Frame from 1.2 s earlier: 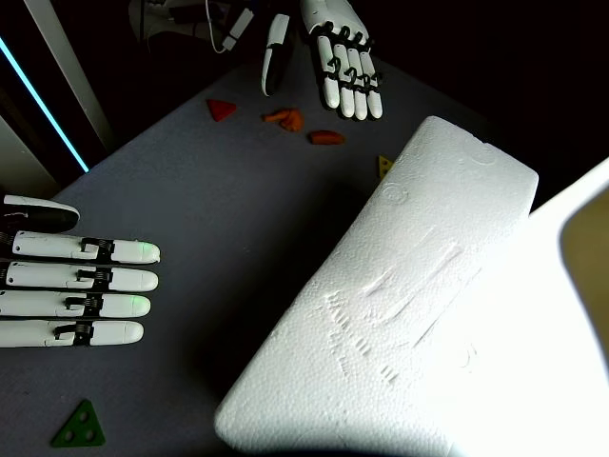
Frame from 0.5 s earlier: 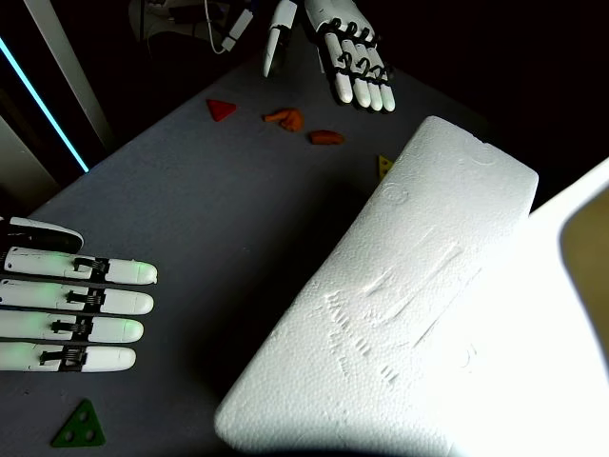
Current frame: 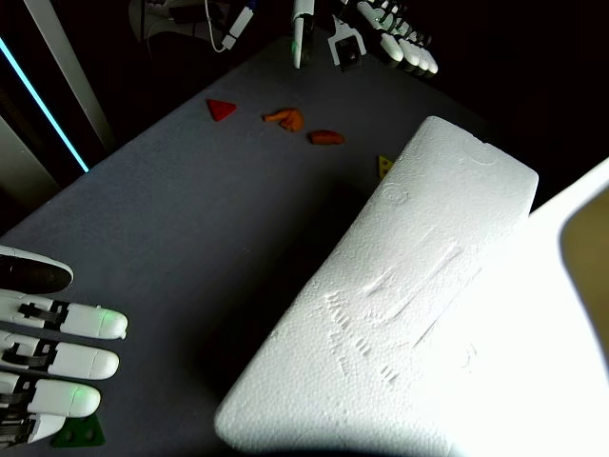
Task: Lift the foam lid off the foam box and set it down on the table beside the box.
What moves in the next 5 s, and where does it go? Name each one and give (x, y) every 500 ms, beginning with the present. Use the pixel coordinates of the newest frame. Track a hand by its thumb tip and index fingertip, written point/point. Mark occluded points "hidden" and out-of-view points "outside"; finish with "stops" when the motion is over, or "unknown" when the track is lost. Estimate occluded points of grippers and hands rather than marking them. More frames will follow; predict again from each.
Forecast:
white foam lid: (395, 319) (395, 319) (395, 319) (395, 319) (395, 319) (395, 319) (396, 320) (399, 321) (401, 320) (402, 315) (413, 296)
left robot hand: (71, 276)/(126, 326) (102, 327)/(148, 426) (131, 351)/(165, 449) (159, 368)/(182, 453) (185, 380)/(201, 455) (207, 371)/(229, 455) (224, 371)/(249, 455) (235, 384)/(257, 455) (242, 390)/(262, 455) (242, 384)/(262, 455) (245, 367)/(281, 455)
right robot hand: (298, 67)/(399, 60) (336, 89)/(452, 75) (353, 103)/(471, 90) (366, 116)/(482, 105) (377, 127)/(491, 120) (383, 136)/(497, 132) (390, 144)/(501, 142) (396, 149)/(504, 150) (401, 149)/(507, 150) (405, 141)/(513, 140) (414, 118)/(526, 109)

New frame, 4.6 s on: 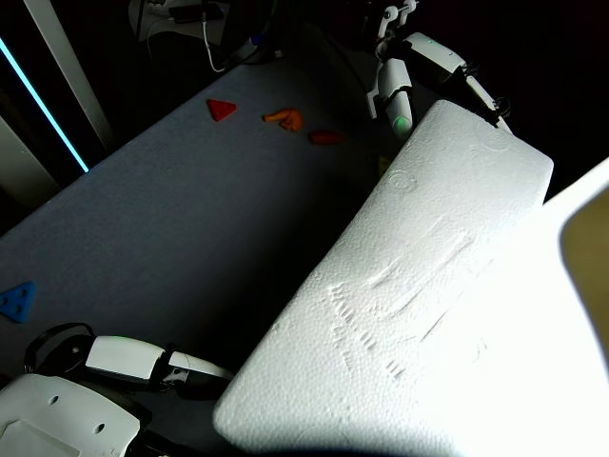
white foam lid: (402, 314) (416, 291) (383, 261) (333, 231) (283, 205) (256, 203) (241, 216) (225, 229) (219, 234) stops
left robot hand: (242, 383)/(262, 455) (245, 363)/(285, 455) (195, 316)/(262, 440) (140, 272)/(212, 398) (93, 241)/(156, 347) (75, 242)/(135, 332) (74, 261)/(130, 340) (72, 279)/(126, 347) (82, 274)/(141, 329) (100, 252)/(167, 294) (118, 231)/(194, 259)
right robot hand: (405, 139)/(514, 138) (416, 112)/(529, 102) (400, 84)/(515, 72) (374, 56)/(487, 42) (344, 37)/(453, 27) (322, 46)/(423, 45) (306, 68)/(393, 79) (290, 91)/(363, 113) (284, 95)/(359, 119) (284, 86)/(372, 105) (284, 77)/(385, 92)

